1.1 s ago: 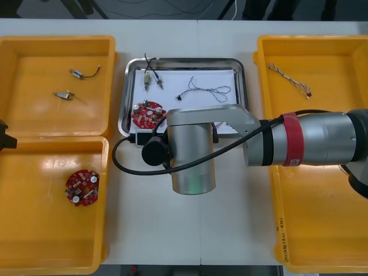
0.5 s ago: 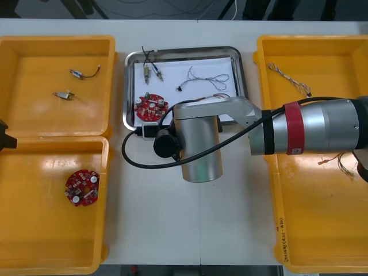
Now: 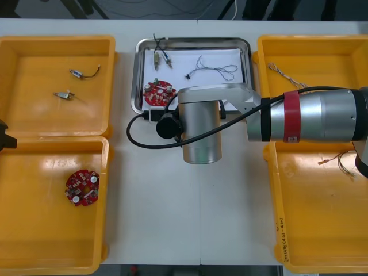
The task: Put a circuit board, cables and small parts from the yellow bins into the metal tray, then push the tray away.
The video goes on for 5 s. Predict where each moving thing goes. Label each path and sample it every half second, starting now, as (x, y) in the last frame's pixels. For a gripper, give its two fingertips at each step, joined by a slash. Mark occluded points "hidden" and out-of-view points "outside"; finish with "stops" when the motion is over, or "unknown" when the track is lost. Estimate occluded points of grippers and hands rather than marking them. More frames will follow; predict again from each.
metal tray with white liner: (193, 76) (186, 71) (187, 68) stops
right gripper: (195, 113)/(199, 113) (190, 107)/(194, 107) (190, 104)/(193, 104) (189, 104)/(193, 104) (184, 105)/(188, 105) (177, 112)/(181, 112) (183, 127)/(186, 128) (216, 129)/(219, 131) (273, 108)/(275, 109) (315, 116)/(316, 118) (336, 141)/(337, 142)

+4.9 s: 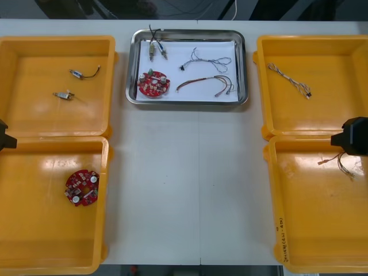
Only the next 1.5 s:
right gripper: (331, 140)/(332, 141) (351, 145)/(352, 147) (354, 149)/(355, 150) (354, 148)/(355, 150)

